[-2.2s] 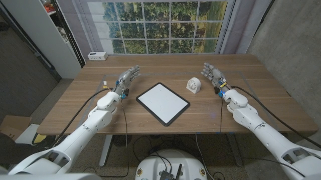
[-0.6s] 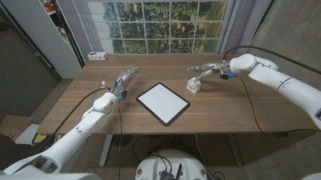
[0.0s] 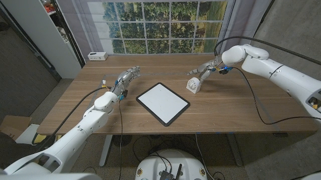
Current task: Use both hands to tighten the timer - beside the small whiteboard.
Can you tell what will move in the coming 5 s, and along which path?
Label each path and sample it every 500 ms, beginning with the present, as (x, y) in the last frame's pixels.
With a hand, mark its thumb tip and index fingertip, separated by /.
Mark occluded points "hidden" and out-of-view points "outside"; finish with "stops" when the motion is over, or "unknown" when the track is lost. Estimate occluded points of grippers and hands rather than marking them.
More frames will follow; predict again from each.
white mechanical timer: (194, 85) (194, 85) (194, 85) (193, 85) (191, 84) (189, 82) (186, 76) (181, 72) (176, 70) (172, 69) (169, 68)
left robot hand: (140, 75)/(139, 66) (140, 75)/(139, 66) (140, 74)/(139, 65) (140, 73)/(139, 64) (140, 73)/(141, 64) (141, 71)/(143, 63) (145, 67)/(147, 60) (151, 64)/(151, 58) (156, 64)/(156, 58) (159, 65)/(160, 60) (161, 66)/(163, 62)
right robot hand: (199, 84)/(187, 74) (201, 87)/(188, 79) (200, 86)/(188, 80) (199, 86)/(188, 79) (197, 85)/(187, 78) (195, 83)/(185, 75) (191, 79)/(184, 69) (188, 76)/(182, 64) (183, 74)/(177, 63) (179, 73)/(173, 61) (176, 72)/(170, 60)

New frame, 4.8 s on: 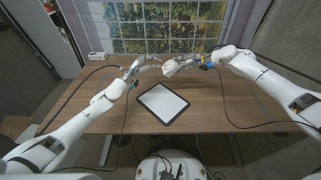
left robot hand: (161, 66)/(162, 61) (161, 67)/(164, 63) (161, 67)/(164, 63) (161, 67)/(164, 63) (162, 67)/(164, 63) (163, 67)/(165, 63) (162, 68)/(166, 64) (163, 69)/(165, 66) (164, 68)/(166, 65) (165, 66)/(168, 63) (166, 65)/(169, 60)

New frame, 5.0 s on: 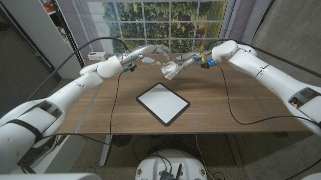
left robot hand: (166, 65)/(169, 60) (165, 64)/(167, 58) (162, 67)/(166, 62) (162, 67)/(166, 62) (163, 67)/(166, 63) (163, 68)/(166, 63) (164, 68)/(167, 64) (165, 68)/(167, 64) (166, 67)/(168, 65) (167, 67)/(170, 63) (163, 59)/(166, 54)

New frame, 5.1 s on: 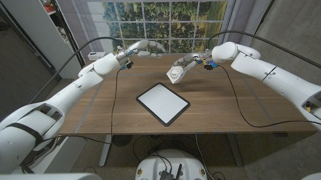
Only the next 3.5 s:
white mechanical timer: (176, 75) (181, 78) (185, 81) (188, 84) (189, 86) stops
left robot hand: (162, 57)/(166, 51) (155, 54)/(157, 48) (153, 56)/(155, 52) (151, 58)/(152, 55) (151, 60)/(152, 56) (151, 62)/(152, 57) stops
right robot hand: (183, 74)/(172, 66) (188, 78)/(177, 71) (190, 80)/(180, 74) (193, 82)/(183, 77) (194, 83)/(183, 79) (194, 84)/(184, 80) (193, 84)/(183, 77) (192, 84)/(182, 75)

